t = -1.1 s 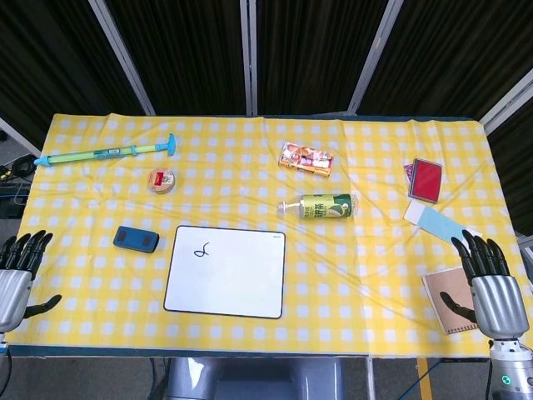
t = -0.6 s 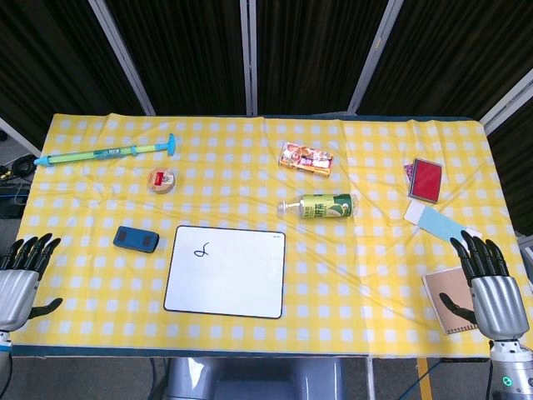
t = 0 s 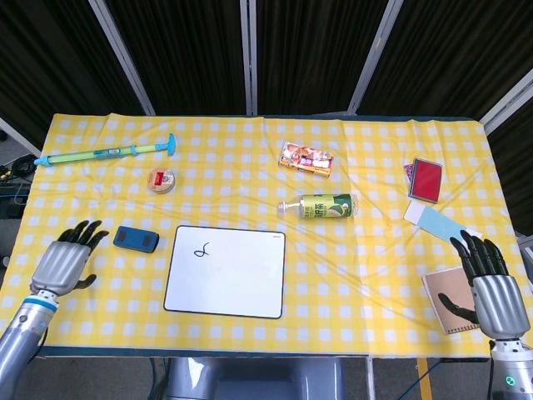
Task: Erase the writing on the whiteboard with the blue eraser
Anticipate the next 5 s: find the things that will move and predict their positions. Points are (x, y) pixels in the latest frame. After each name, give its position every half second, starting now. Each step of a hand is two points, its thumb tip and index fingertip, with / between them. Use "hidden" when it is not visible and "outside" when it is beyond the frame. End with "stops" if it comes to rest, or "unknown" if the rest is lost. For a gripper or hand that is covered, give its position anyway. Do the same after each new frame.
blue eraser: (136, 239) (136, 239) (136, 239) (137, 239) (146, 237) (179, 239) (221, 267) (218, 265) (197, 254) (215, 259) (234, 263)
left robot hand: (95, 276)/(108, 233) (122, 259)/(137, 227) (131, 260)/(144, 223) (135, 257)/(147, 225) (145, 252)/(156, 223) (177, 256)/(189, 227) (217, 283)/(232, 256) (215, 281)/(229, 254) (195, 269)/(208, 242) (211, 275)/(226, 248) (228, 279)/(246, 253)

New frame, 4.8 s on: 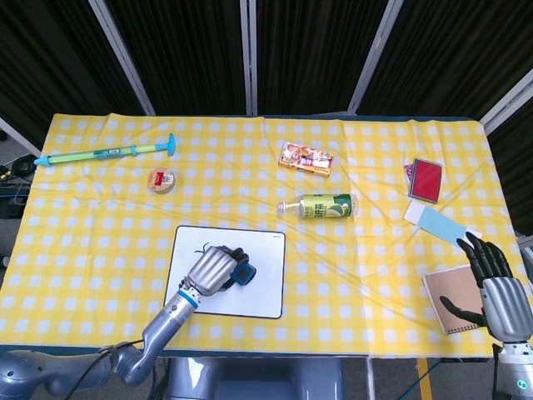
blue eraser: (235, 267) (227, 256) (207, 248) (211, 253) (228, 265) (219, 259) (203, 244) (213, 244) (228, 251) (216, 245) (167, 229)
left robot hand: (229, 283)/(247, 258) (223, 272)/(239, 245) (205, 263)/(218, 236) (208, 268)/(223, 241) (223, 281)/(240, 254) (216, 275)/(231, 248) (202, 260)/(215, 232) (211, 259)/(225, 231) (224, 266)/(240, 239) (214, 260)/(228, 232) (167, 246)/(177, 217)

